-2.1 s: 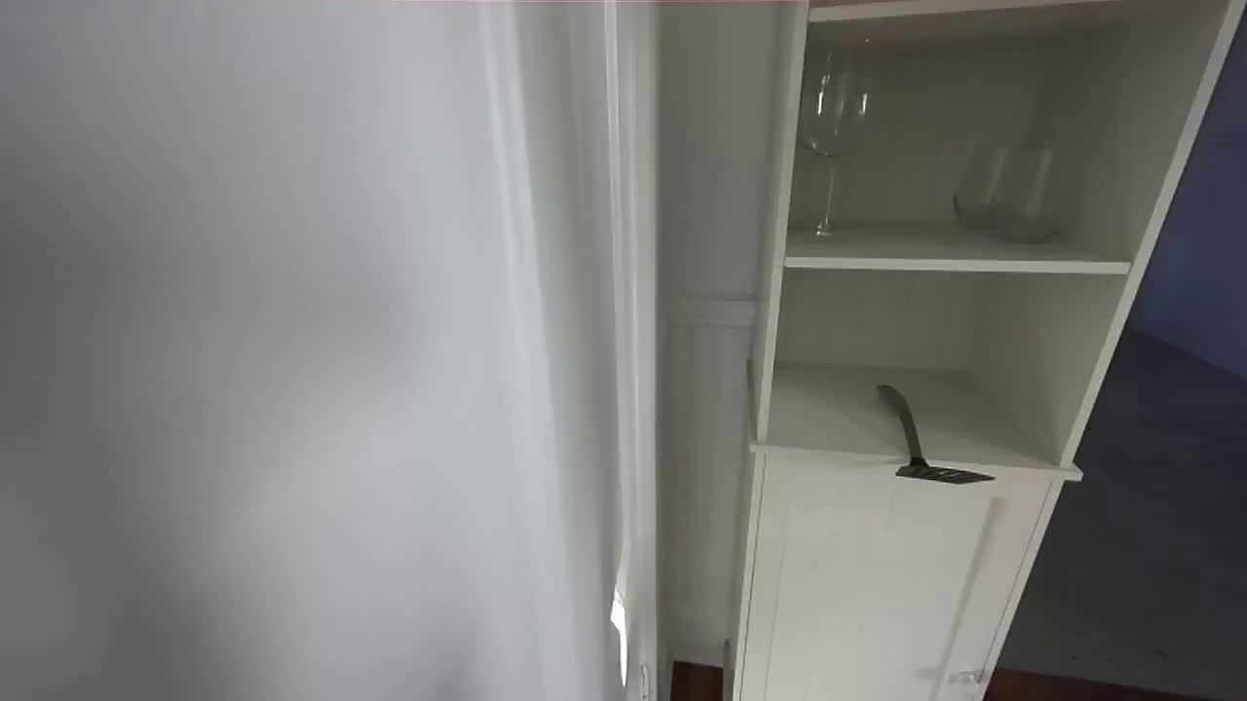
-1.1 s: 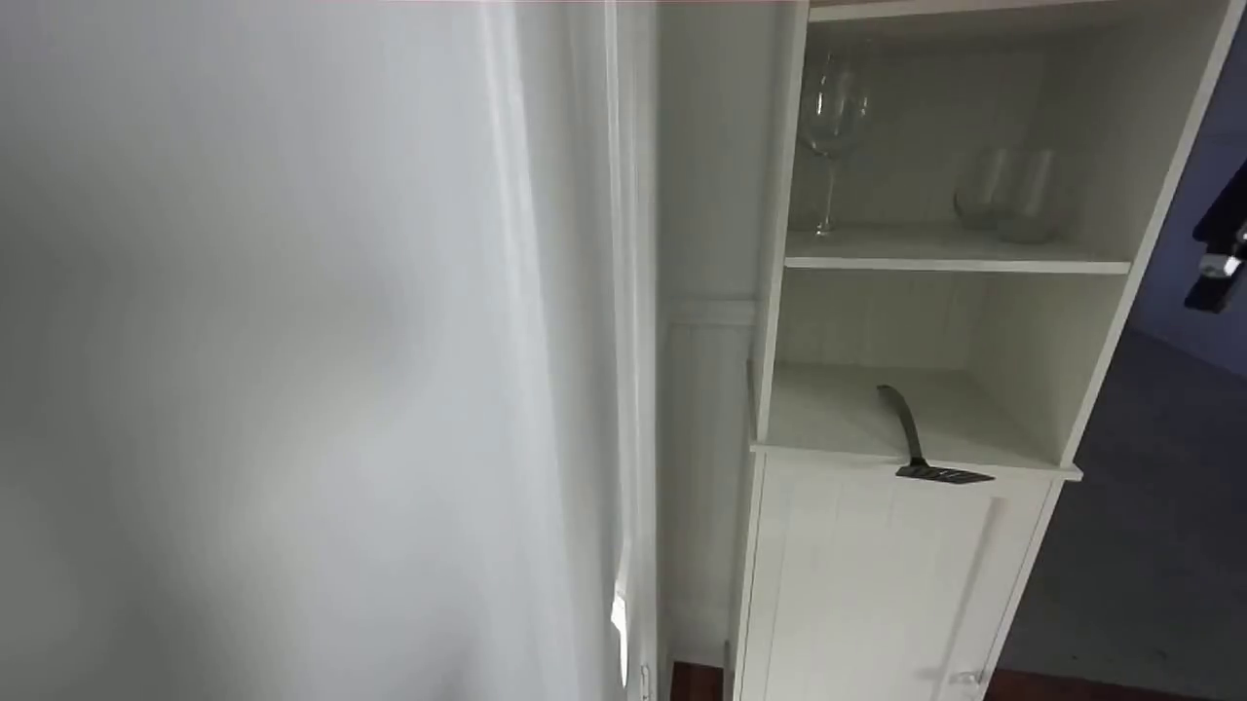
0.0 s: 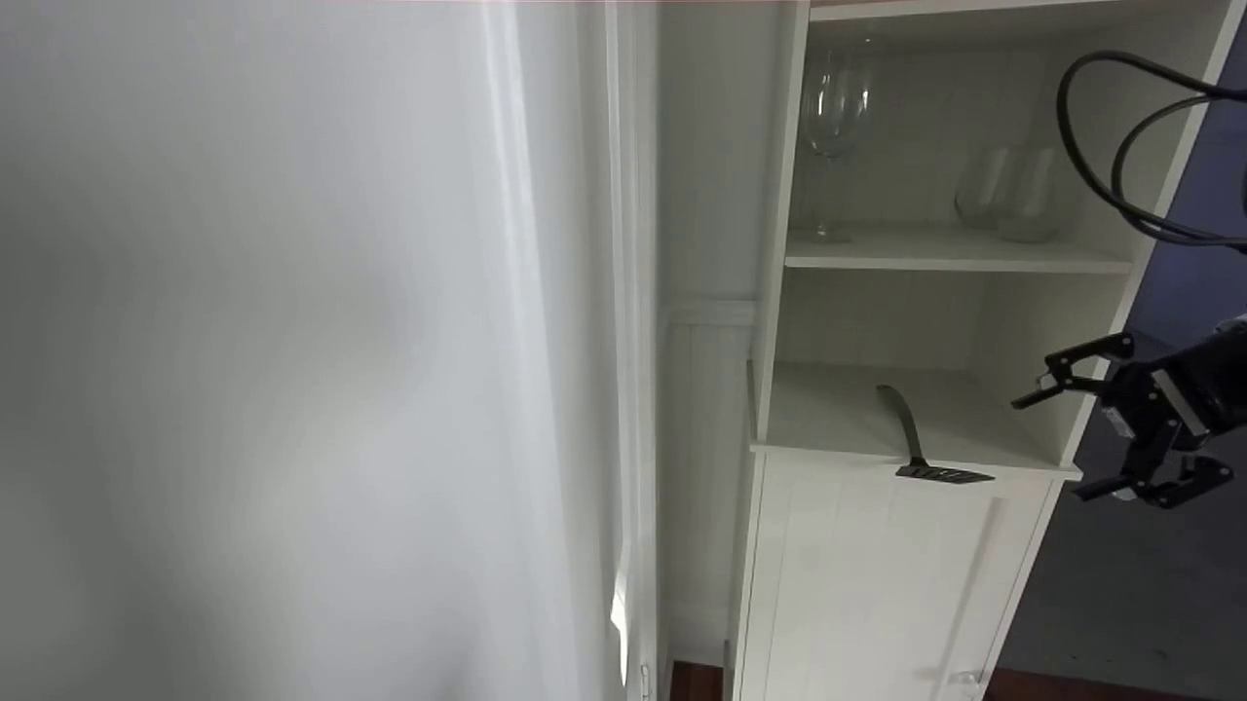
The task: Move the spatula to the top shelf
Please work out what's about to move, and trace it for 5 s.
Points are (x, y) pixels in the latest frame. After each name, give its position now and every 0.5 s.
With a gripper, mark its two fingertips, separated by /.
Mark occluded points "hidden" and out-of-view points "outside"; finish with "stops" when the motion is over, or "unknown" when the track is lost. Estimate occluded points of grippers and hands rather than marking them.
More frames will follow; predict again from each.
black slotted spatula with grey handle: (924, 450) (924, 450) (924, 450) (924, 450) (923, 449) (922, 447) (932, 447) (977, 465) (1099, 474) (1144, 386) (1179, 282)
gripper: (1074, 495)/(1016, 410) (1045, 522)/(998, 435) (1006, 520)/(972, 446) (970, 499)/(954, 460) (965, 503)/(947, 456) (950, 479)/(949, 475) (962, 465)/(961, 461) (1038, 508)/(1036, 504) outside outside outside

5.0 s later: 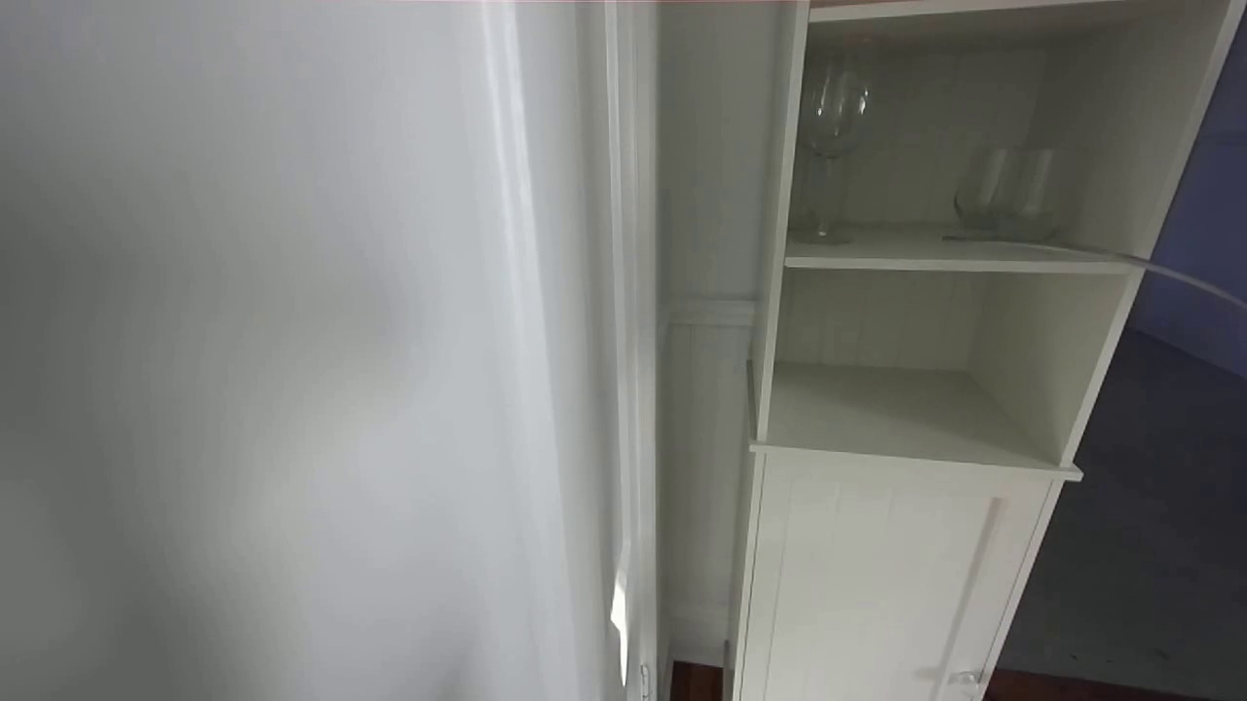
black slotted spatula with grey handle: (1179, 282) (1122, 217) (1043, 228) (1007, 226) (997, 228) (984, 221) (970, 213) (954, 223) stops
gripper: outside outside (1146, 257)/(1145, 252) (1081, 240)/(1080, 235) (1064, 238)/(1063, 234) (1058, 222)/(1057, 218) (1013, 216)/(1013, 213) (985, 229)/(985, 225) (973, 237)/(972, 234) (972, 254)/(969, 221) (995, 271)/(989, 199)

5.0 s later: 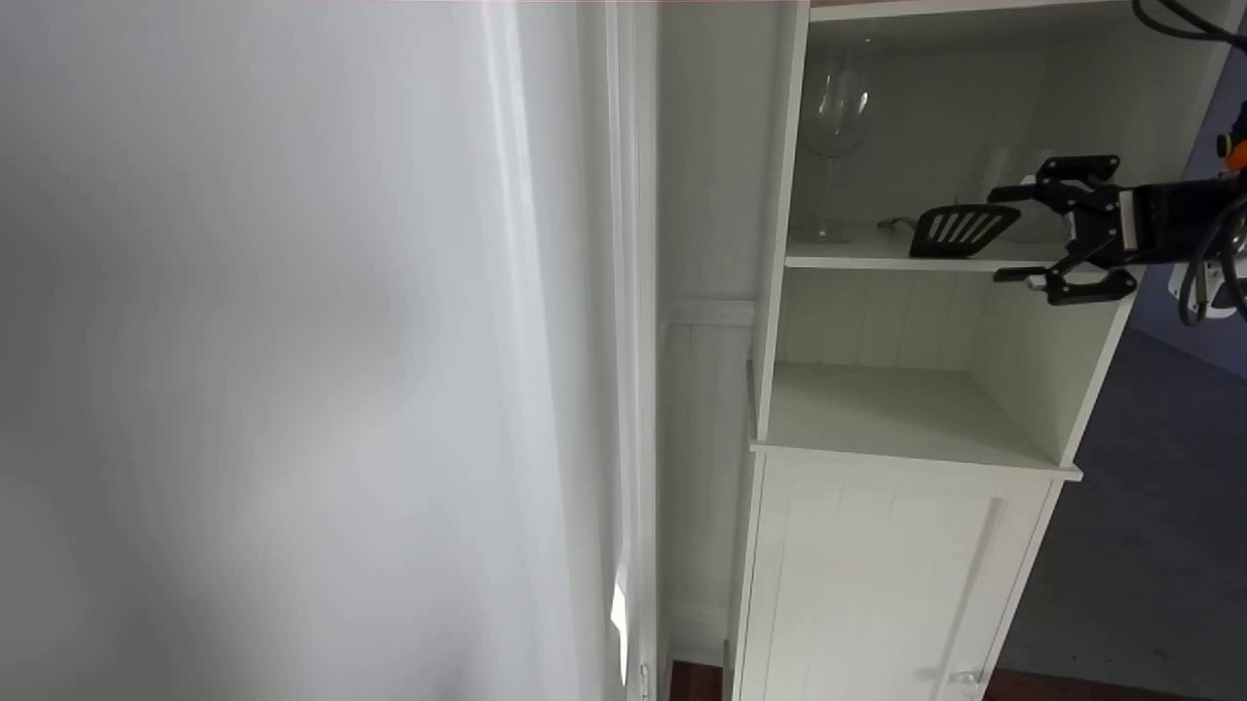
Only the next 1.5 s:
gripper: (995, 271)/(989, 199) (1088, 285)/(1069, 196) (1243, 270)/(1221, 164) unknown

